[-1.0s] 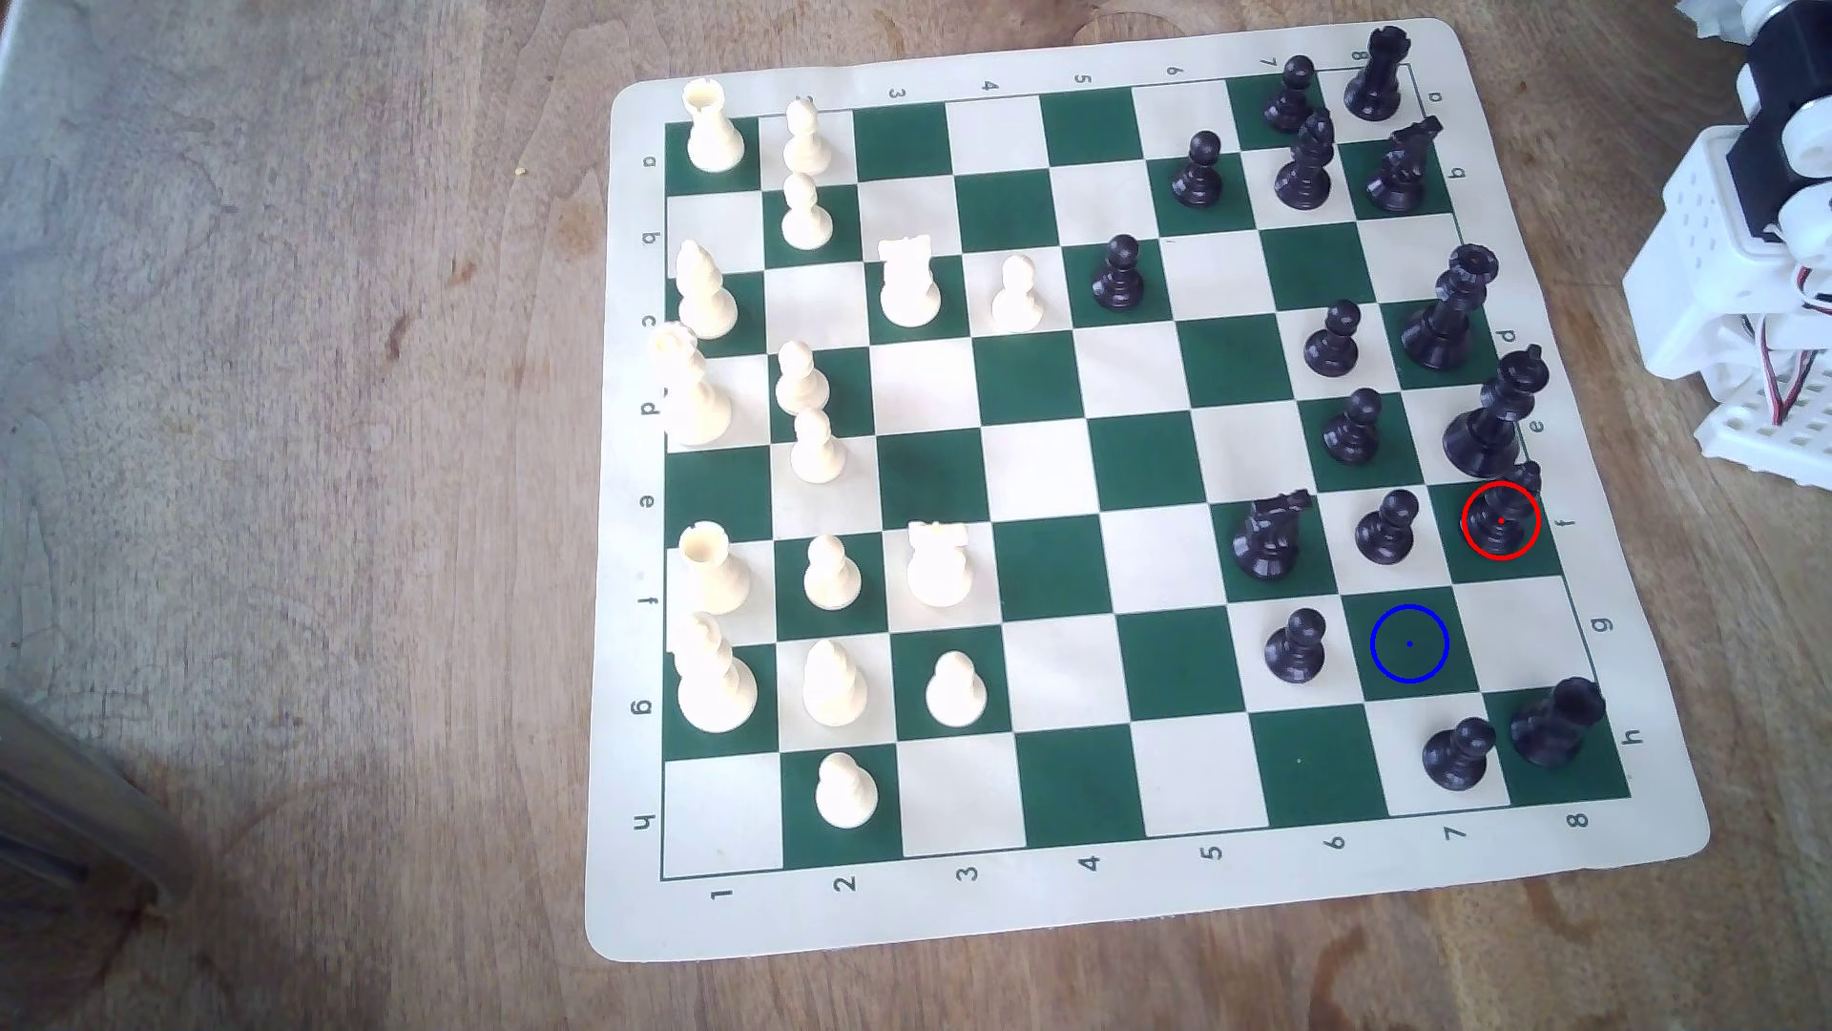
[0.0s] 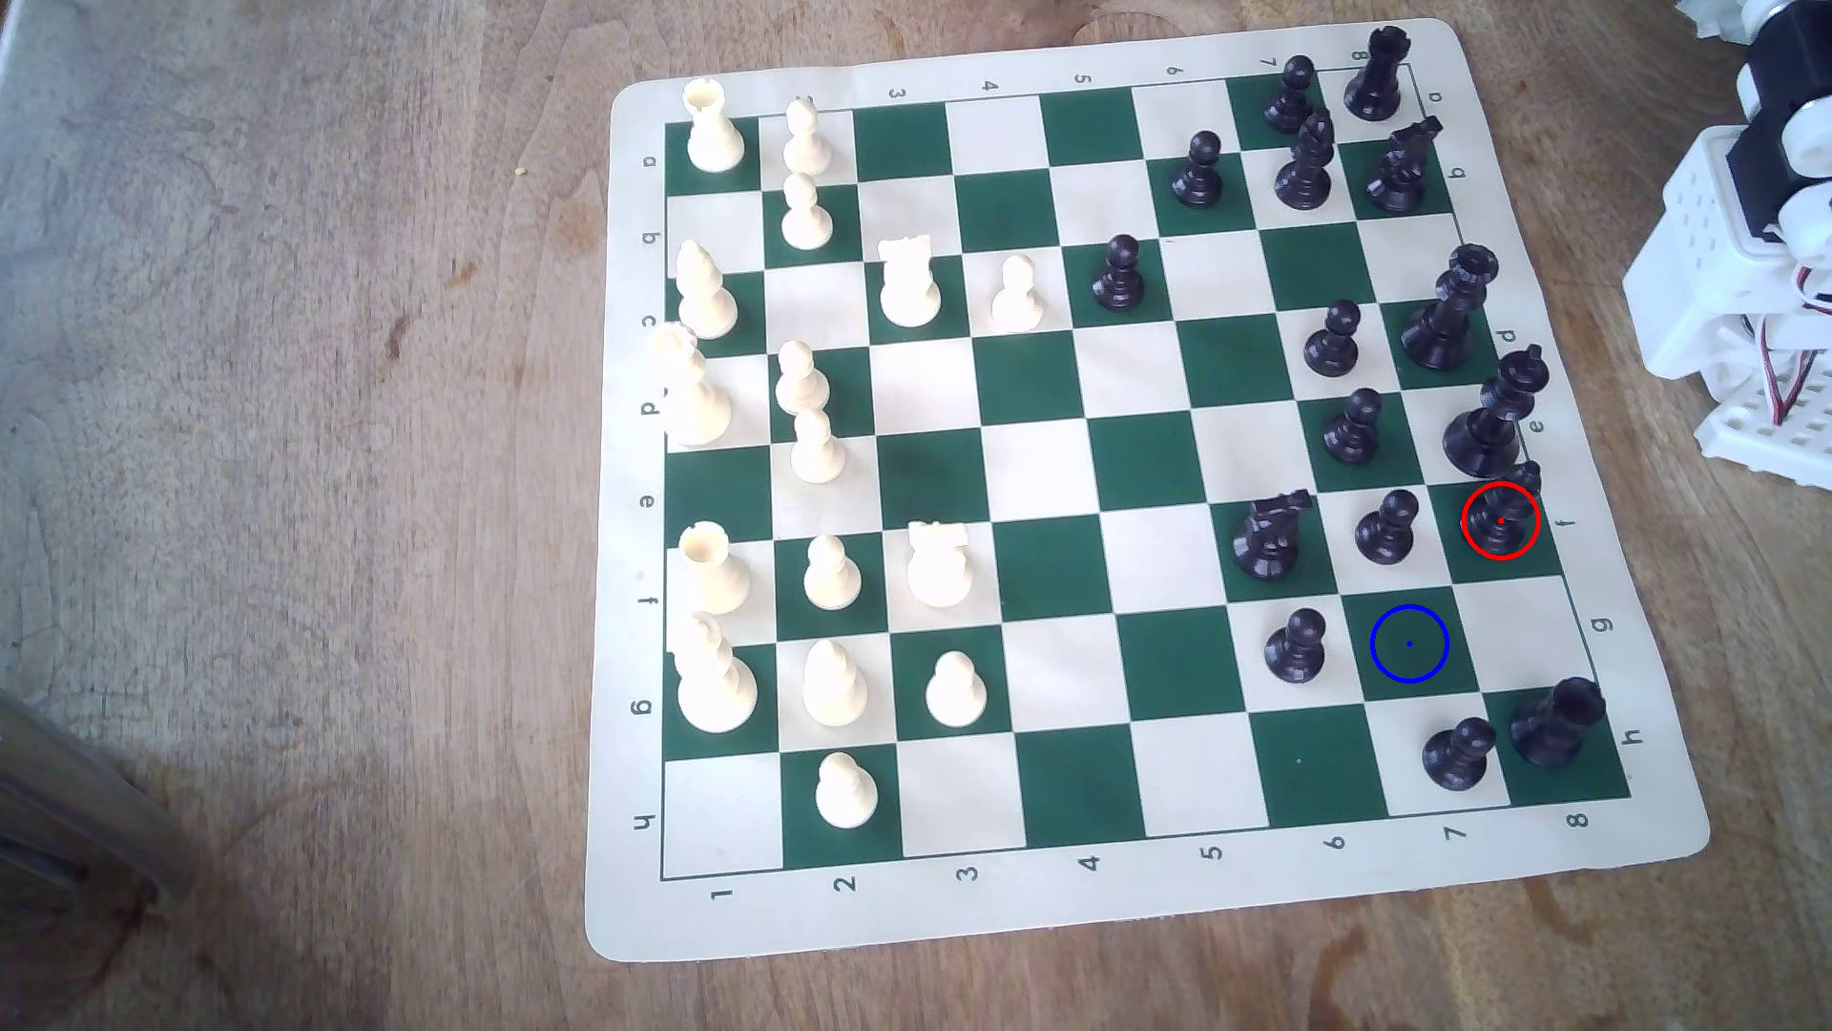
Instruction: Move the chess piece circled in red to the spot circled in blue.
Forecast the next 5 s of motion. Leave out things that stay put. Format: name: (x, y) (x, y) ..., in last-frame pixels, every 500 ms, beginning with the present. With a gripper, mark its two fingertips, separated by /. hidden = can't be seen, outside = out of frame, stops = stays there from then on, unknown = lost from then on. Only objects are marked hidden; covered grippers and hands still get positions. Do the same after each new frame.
gripper: outside outside outside outside (1602, 363)/(1611, 373) (1592, 495)/(1617, 518) (1542, 503)/(1567, 527) (1536, 496)/(1565, 523) (1526, 498)/(1556, 527) (1502, 452)/(1529, 481) (1493, 469)/(1523, 502)

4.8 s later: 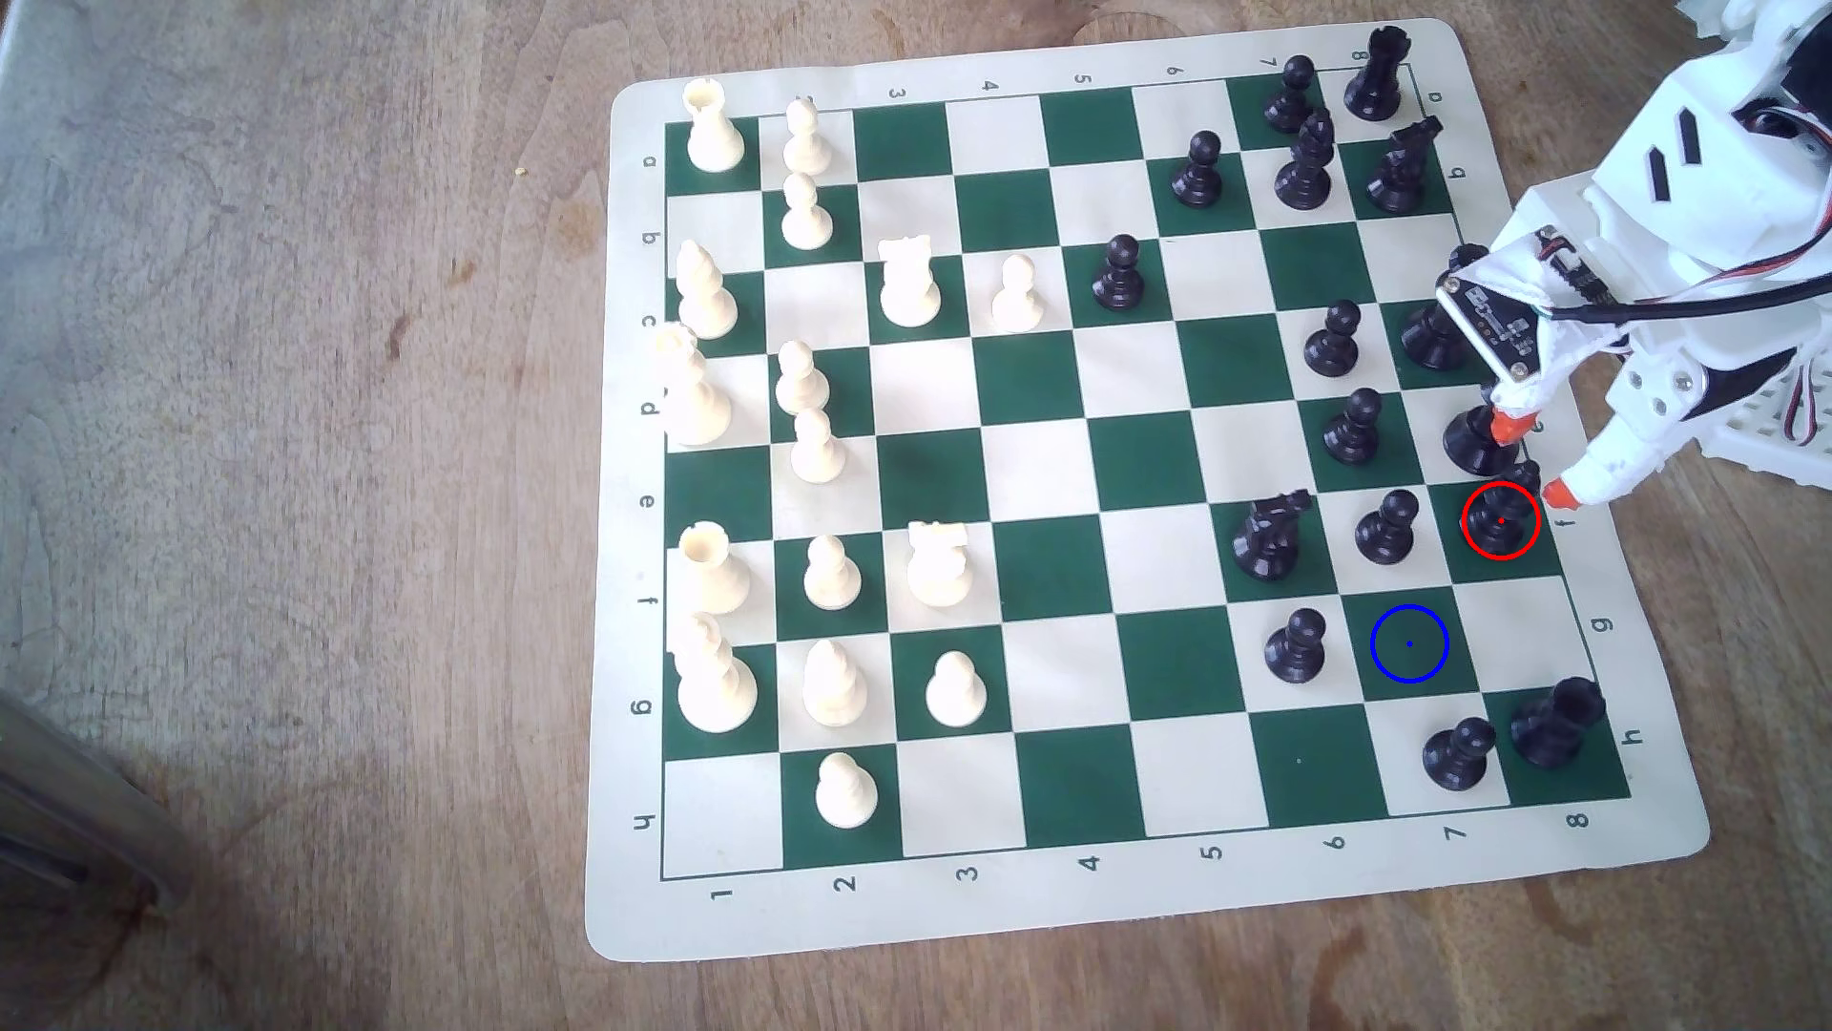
black chess bishop: (1506, 510) (1507, 507) (1508, 504) (1500, 504) (1506, 501) (1502, 501) (1500, 501) (1501, 500) (1484, 532) (1440, 607) (1420, 636)
gripper: (1505, 457)/(1536, 490) (1498, 485)/(1506, 493) (1500, 489)/(1523, 513) (1480, 506)/(1517, 546) (1498, 493)/(1535, 532) (1461, 488)/(1506, 540) (1492, 476)/(1531, 519) (1499, 471)/(1514, 487) (1475, 504)/(1491, 521) (1437, 602)/(1454, 618) (1418, 627)/(1434, 644)

